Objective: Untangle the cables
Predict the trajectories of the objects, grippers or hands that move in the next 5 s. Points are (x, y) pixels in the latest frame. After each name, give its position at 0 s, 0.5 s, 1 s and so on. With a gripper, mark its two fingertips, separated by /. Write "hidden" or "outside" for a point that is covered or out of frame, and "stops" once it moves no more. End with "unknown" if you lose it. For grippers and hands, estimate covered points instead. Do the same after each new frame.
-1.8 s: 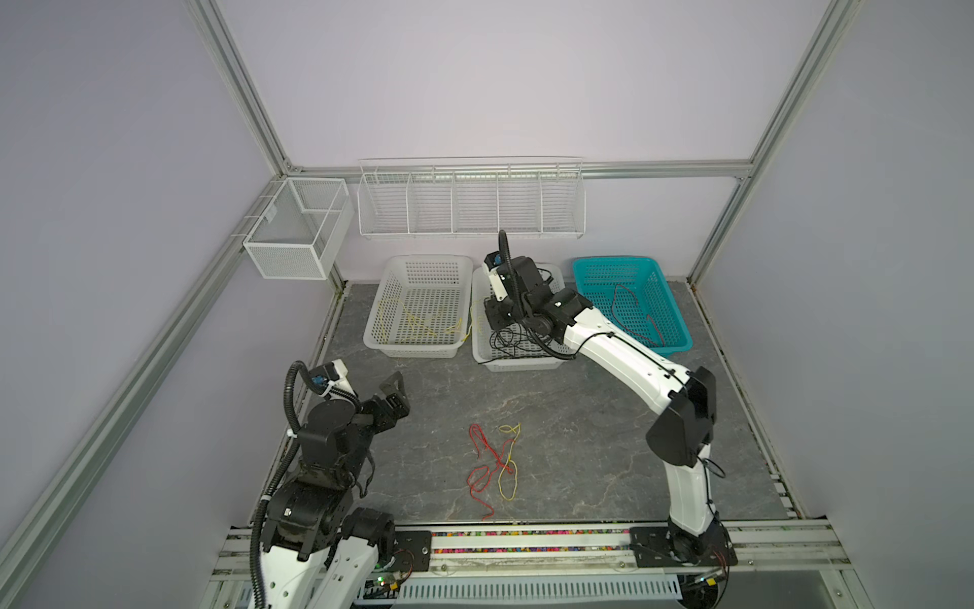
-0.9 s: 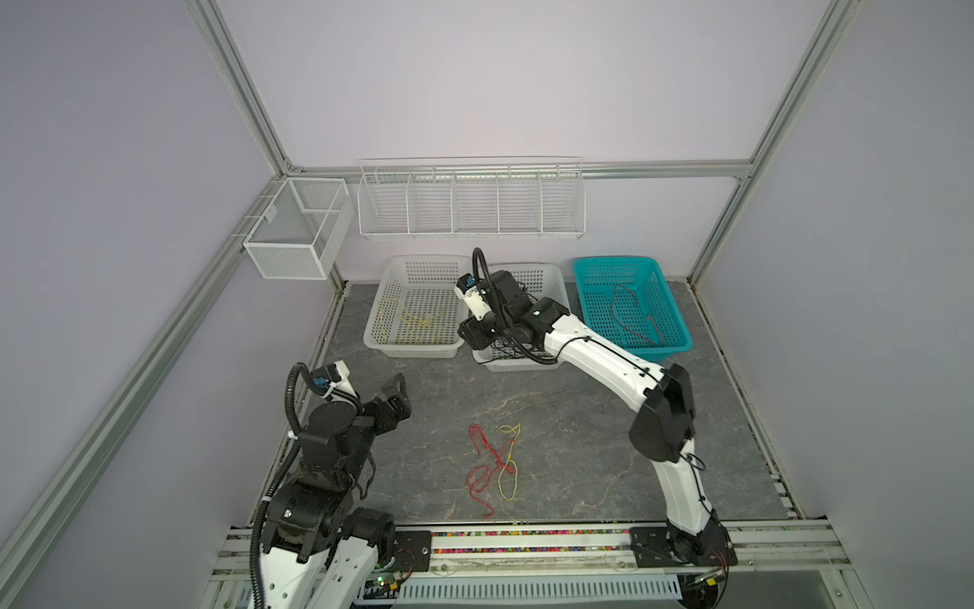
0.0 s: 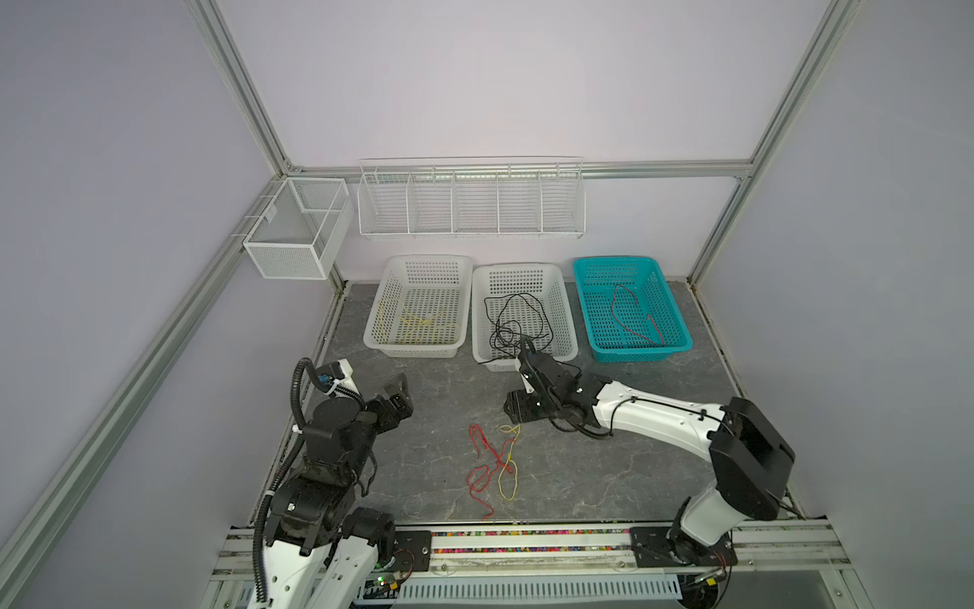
yellow cable: (508, 461) (521, 463) (533, 465) (545, 467) (557, 429) (545, 400) (537, 382) (543, 373) (548, 368) (548, 374) (548, 379)
red cable: (484, 473) (490, 476) (495, 478) (501, 480) (532, 470) (551, 450) (558, 429) (555, 414) (553, 406) (551, 416) (549, 421)
red cable: (489, 451) (495, 454) (501, 457) (507, 460) (538, 455) (550, 440) (554, 423) (555, 407) (555, 398) (552, 407) (550, 412)
left gripper: (405, 373)/(387, 387) (405, 373)/(387, 387) (405, 373)/(387, 387) (405, 373)/(387, 387) (406, 373)/(388, 386) (409, 373)/(391, 385) (431, 379)/(420, 390) (476, 393)/(485, 403) (514, 405)/(536, 415) (527, 410)/(548, 424) (530, 411)/(551, 424)
right gripper: (505, 405)/(513, 420) (507, 413)/(513, 424) (509, 420)/(514, 427) (511, 428)/(514, 431) (533, 406)/(536, 409) (534, 383)/(536, 387) (535, 366)/(534, 370) (548, 359)/(547, 364) (556, 356)/(555, 361) (554, 362)/(552, 366) (552, 367)/(551, 371)

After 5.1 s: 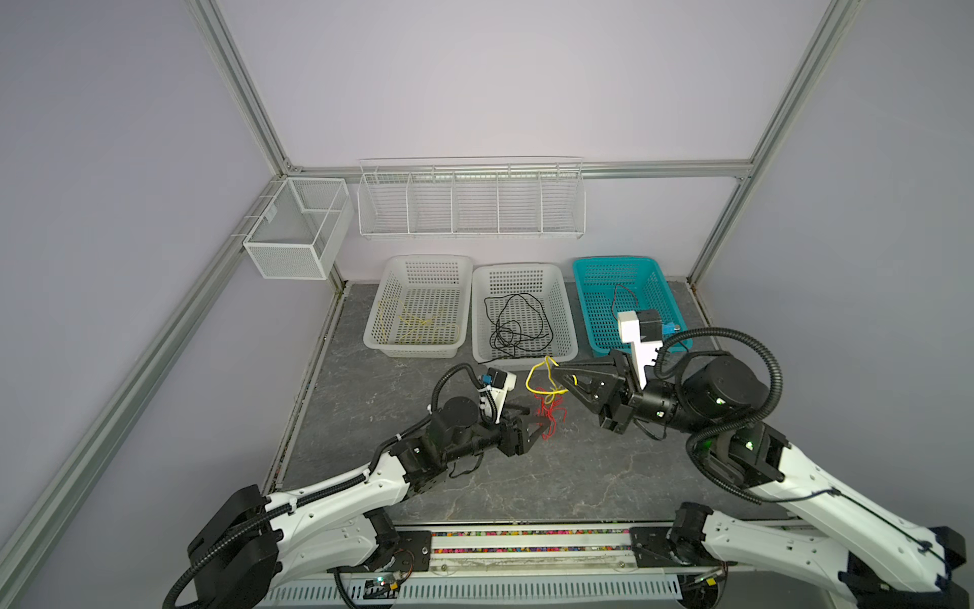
yellow cable: (548, 381) (548, 384) (568, 379) (568, 379) (564, 381) (559, 382) (584, 373) (595, 386) (558, 448) (536, 458) (558, 457)
red cable: (546, 419) (545, 435) (551, 422) (565, 431) (555, 422) (553, 432) (529, 423) (500, 419) (495, 426) (508, 413) (508, 408)
red cable: (549, 411) (548, 425) (558, 413) (565, 419) (559, 414) (555, 421) (546, 410) (529, 407) (510, 434) (517, 428) (517, 423)
left gripper: (531, 408)/(549, 422) (537, 414)/(542, 422) (539, 419)/(542, 422) (531, 414)/(548, 428) (535, 413)/(550, 424) (539, 415)/(545, 420) (513, 408)/(516, 411) (483, 408)/(486, 411) (482, 411)/(485, 414) (498, 399)/(501, 402) (498, 396)/(501, 399)
right gripper: (552, 368)/(551, 373) (554, 371)/(552, 376) (575, 367)/(574, 371) (575, 365)/(574, 370) (571, 369)/(570, 373) (567, 370)/(565, 374) (597, 355)/(596, 360) (625, 368)/(623, 372) (589, 396)/(598, 419) (551, 400)/(536, 417) (525, 403)/(517, 417)

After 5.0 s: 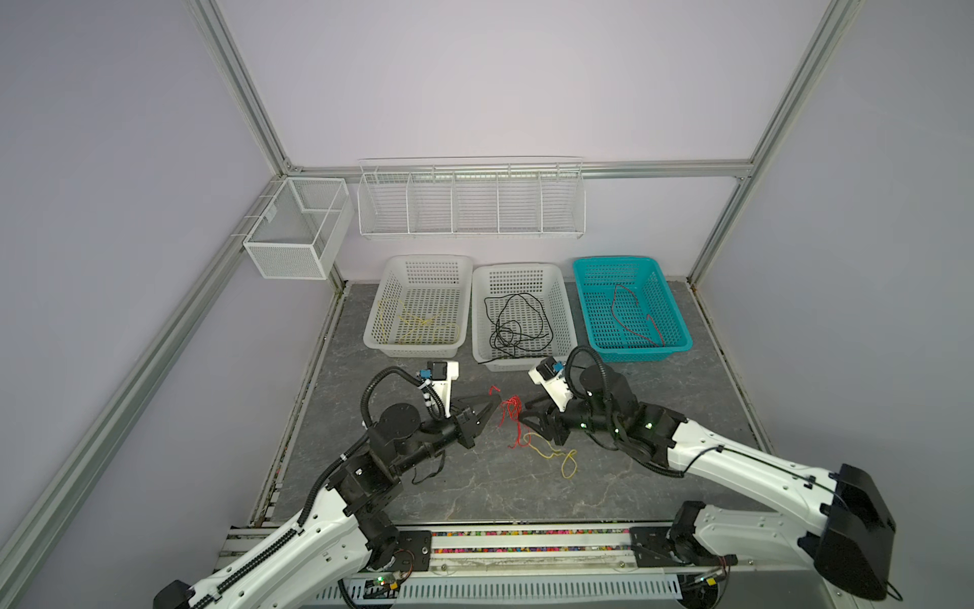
yellow cable: (558, 457) (543, 454) (549, 432) (572, 432) (586, 433) (599, 433) (613, 435) (622, 442) (627, 441) (627, 425) (614, 403)
red cable: (508, 408) (504, 402) (501, 397) (496, 400) (531, 361) (567, 322) (602, 293) (626, 311) (626, 322) stops
red cable: (517, 423) (514, 416) (531, 397) (551, 400) (561, 402) (571, 404) (580, 408) (586, 419) (593, 413) (595, 389) (586, 360)
left gripper: (498, 396)/(501, 399) (493, 391)/(496, 394) (470, 399)/(473, 402) (457, 403)/(460, 407) (491, 359)/(494, 363) (526, 315)/(528, 320) (565, 280)/(566, 285) (599, 282)/(603, 292) (573, 285)/(583, 295) (532, 321)/(549, 329) (530, 384)/(549, 400)
right gripper: (525, 403)/(517, 417) (519, 414)/(517, 419) (565, 390)/(563, 394) (598, 393)/(597, 397) (609, 396)/(607, 400) (620, 398)/(617, 402) (630, 402)/(627, 406) (636, 410)/(633, 414) (644, 408)/(641, 412) (646, 393)/(643, 396) (634, 369)/(631, 374)

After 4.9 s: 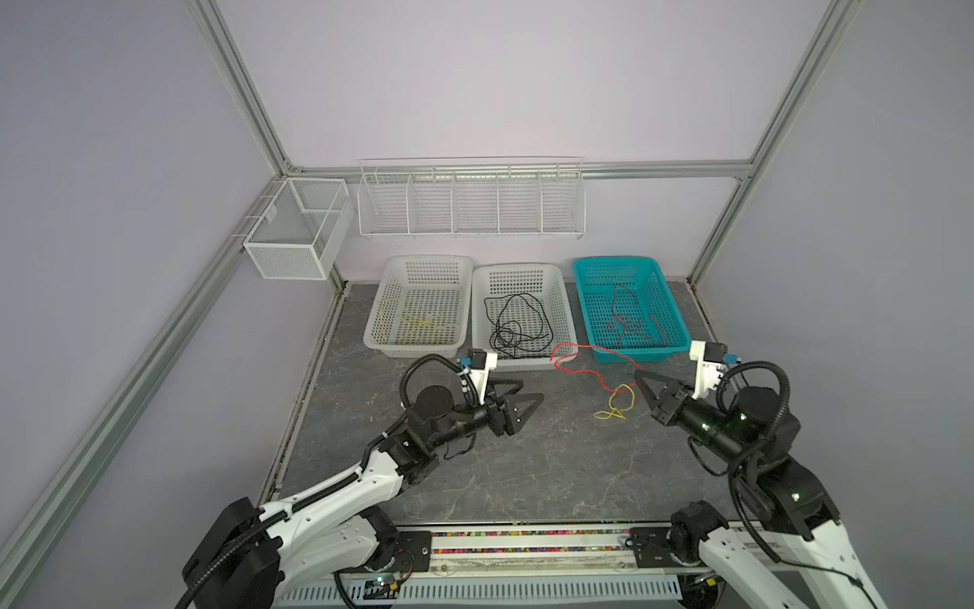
yellow cable: (616, 403) (603, 402) (589, 400) (588, 402) (587, 403) (584, 413) (571, 423) (535, 414) (493, 369) (434, 337) (408, 326)
red cable: (587, 361) (581, 356) (572, 364) (565, 369) (558, 375) (562, 368) (575, 379) (586, 379) (605, 367) (620, 325) (633, 303)
left gripper: (522, 382)/(543, 396) (560, 390)/(574, 414) (580, 393)/(590, 419) (584, 397)/(590, 413) (587, 402)/(590, 408) (587, 407)/(589, 411) (575, 414)/(576, 419) (535, 410)/(535, 415) (493, 370)/(495, 375) (439, 324)/(441, 329) (418, 299)/(419, 304)
right gripper: (636, 370)/(633, 375) (627, 365)/(624, 370) (612, 367)/(609, 371) (606, 368)/(603, 372) (600, 368)/(597, 373) (609, 365)/(606, 370) (614, 372)/(612, 377) (630, 381)/(629, 386) (646, 382)/(644, 387) (659, 342)/(658, 346) (663, 312)/(662, 317)

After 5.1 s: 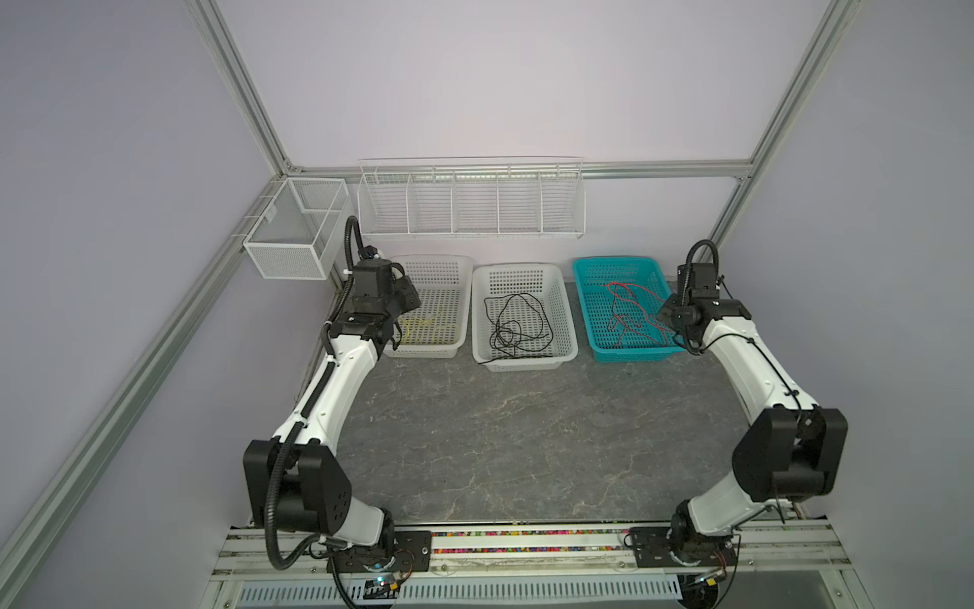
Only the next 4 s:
red cable: (636, 300) (632, 301) (632, 301) (628, 303) (624, 312) (621, 322) stops
left gripper: (416, 295)/(417, 300) (414, 295)/(416, 301) (412, 276)/(420, 293) (416, 273)/(429, 282) (412, 292)/(425, 295) (405, 314)/(419, 314) (394, 362)/(407, 358) stops
right gripper: (664, 308)/(662, 312) (662, 310)/(661, 315) (662, 311)/(660, 315) (655, 311)/(653, 315) (658, 297)/(651, 310) (666, 282)/(652, 304) (667, 324)/(657, 347) (654, 356)/(648, 375) (643, 367)/(638, 384)

